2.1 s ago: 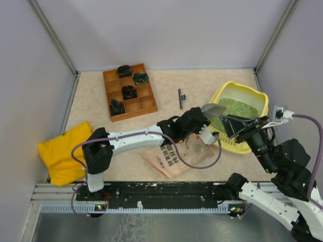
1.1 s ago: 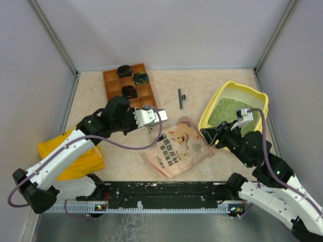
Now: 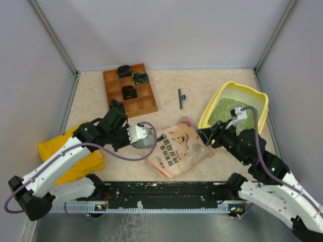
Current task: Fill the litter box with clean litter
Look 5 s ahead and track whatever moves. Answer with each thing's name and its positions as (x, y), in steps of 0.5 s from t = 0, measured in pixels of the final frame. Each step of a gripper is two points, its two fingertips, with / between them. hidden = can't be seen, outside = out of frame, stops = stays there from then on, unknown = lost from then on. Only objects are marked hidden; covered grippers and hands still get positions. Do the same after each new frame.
metal scoop: (141, 141) (145, 142) (147, 142) (149, 142) hidden hidden hidden hidden hidden (155, 141) (151, 141)
robot's left gripper: (126, 141)/(127, 144) (134, 140)/(134, 143) (137, 140)/(138, 143) (140, 140)/(140, 143) (145, 143)/(145, 145) (149, 144)/(149, 147) (153, 146)/(154, 148) (156, 147)/(156, 150) (154, 146)/(155, 149) (151, 144)/(152, 147) (142, 142)/(143, 145)

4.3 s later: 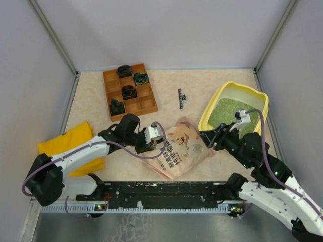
metal scoop: (157, 142) (153, 141) (148, 140) (144, 140) (143, 139) (142, 140) (141, 140) (142, 140) (142, 140) (141, 141) (140, 142)
robot's left gripper: (153, 146)/(153, 149) (147, 142)/(148, 145) (139, 141)/(140, 144) (135, 142)/(136, 145) (131, 143)/(132, 145) (128, 144)/(129, 147) (128, 144)/(129, 146) (132, 140)/(133, 143) (128, 143)/(129, 145) (126, 145)/(127, 148) (124, 145)/(125, 148)
robot's right gripper: (199, 131)/(206, 131) (199, 132)/(206, 131) (199, 132)/(205, 131) (198, 132)/(204, 131) (196, 132)/(202, 130) (193, 132)/(200, 131) stops

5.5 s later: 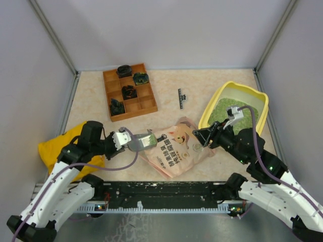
metal scoop: (139, 143) (139, 143) (138, 142) (142, 134) (161, 121) (181, 115) (203, 112) (216, 110) (220, 107) (217, 99) (161, 71)
robot's left gripper: (123, 147)/(124, 149) (122, 147)/(124, 150) (122, 146)/(123, 149) (126, 139)/(127, 142) (142, 127)/(143, 130) (163, 118)/(164, 121) (189, 108)/(189, 111) (206, 109)/(205, 111) (213, 112)/(211, 113) (206, 99)/(206, 102) (150, 86)/(152, 88)
robot's right gripper: (193, 130)/(200, 129) (193, 131)/(200, 129) (193, 131)/(200, 129) (194, 131)/(201, 129) (199, 127)/(206, 126) (213, 117)/(220, 116) (228, 114)/(234, 113) (233, 113)/(239, 112) (233, 113)/(239, 112) (232, 113)/(238, 112) (223, 117)/(230, 116)

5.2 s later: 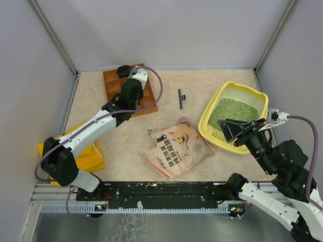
metal scoop: (135, 72) hidden hidden hidden (95, 103) stops
robot's left gripper: (131, 91)/(134, 92) (96, 93)/(99, 92) (95, 107)/(97, 106) (97, 109)/(99, 108) (92, 110)/(103, 105) (117, 113)/(128, 110) (145, 131)/(154, 131) (150, 136)/(158, 136) (145, 136)/(154, 135) (148, 133)/(157, 132) (147, 129)/(156, 128)
robot's right gripper: (219, 119)/(226, 118) (215, 122)/(222, 121) (210, 124)/(216, 123) (204, 126)/(211, 125) (199, 133)/(206, 132) (187, 133)/(192, 133) (176, 125)/(177, 125) (174, 128)/(174, 128) (176, 133)/(176, 133) (172, 135)/(173, 135) (181, 146)/(182, 146)

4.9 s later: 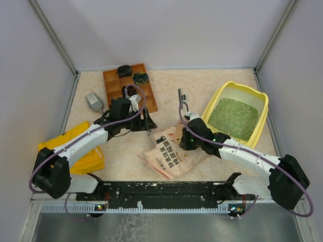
pink cat litter bag: (176, 150) (175, 149) (175, 148) (170, 148) (164, 148) (165, 147) (167, 145) (169, 141) (177, 132) (185, 132) (187, 132)
robot's left gripper: (147, 128)/(156, 127) (148, 134)/(157, 133) (155, 133)/(156, 133) (156, 122)/(156, 122) (155, 116)/(155, 116) (152, 111)/(153, 111) (134, 114)/(142, 113) (130, 117)/(137, 115) (133, 109)/(140, 114) (152, 107)/(154, 118) (162, 111)/(160, 122)
robot's right gripper: (180, 145)/(181, 145) (186, 150)/(187, 150) (187, 149)/(189, 148) (173, 149)/(181, 143) (168, 161)/(175, 147) (162, 170)/(165, 154) (160, 179)/(158, 163) (158, 160)/(158, 160) (186, 141)/(186, 140) (204, 138)/(204, 138) (205, 139)/(206, 139)

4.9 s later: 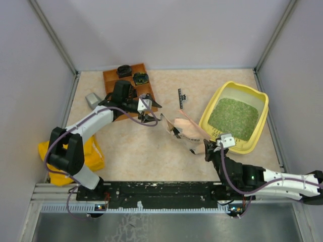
pink cat litter bag: (187, 132) (187, 132) (185, 132) (184, 134) (176, 132) (175, 135) (175, 138) (175, 139) stops
robot's left gripper: (162, 108)/(160, 120) (167, 114)/(165, 125) (160, 123)/(160, 123) (155, 119)/(155, 119) (150, 114)/(150, 114) (150, 116)/(150, 116) (150, 117)/(150, 117) (150, 117)/(150, 117) (148, 102)/(152, 110) (153, 112)/(156, 121) (153, 118)/(154, 126)
robot's right gripper: (205, 139)/(206, 139) (206, 139)/(206, 139) (208, 131)/(209, 131) (208, 132)/(209, 132) (195, 131)/(205, 127) (188, 116)/(205, 110) (171, 122)/(184, 116) (174, 139)/(183, 133) (181, 138)/(181, 138) (180, 138)/(181, 137) (181, 139)/(184, 135)

